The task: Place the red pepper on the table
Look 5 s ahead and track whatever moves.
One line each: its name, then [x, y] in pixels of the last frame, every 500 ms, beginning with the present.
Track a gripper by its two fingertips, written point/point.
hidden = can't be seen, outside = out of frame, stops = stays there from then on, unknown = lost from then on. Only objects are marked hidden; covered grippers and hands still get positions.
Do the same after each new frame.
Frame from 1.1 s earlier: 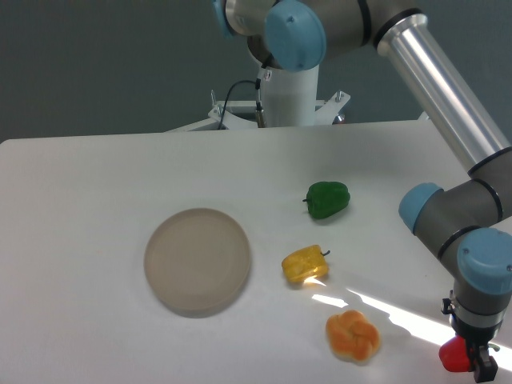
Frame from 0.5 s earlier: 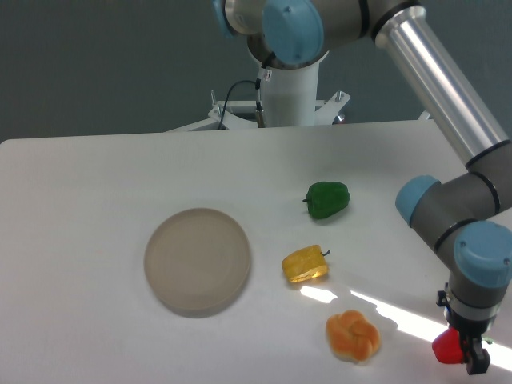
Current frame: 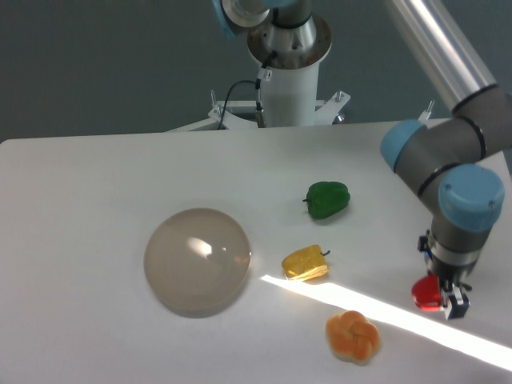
red pepper: [433, 292] [443, 249] [453, 223] [433, 206] [415, 209] [408, 210] stops
gripper: [441, 307]/[431, 277] [450, 262]/[444, 233] [462, 236]/[459, 209] [438, 219]/[436, 193] [412, 221]/[405, 197] [416, 220]/[409, 195] [415, 221]/[409, 196] [414, 222]/[407, 197] [415, 223]/[407, 195] [428, 229]/[416, 192] [450, 253]/[437, 213]

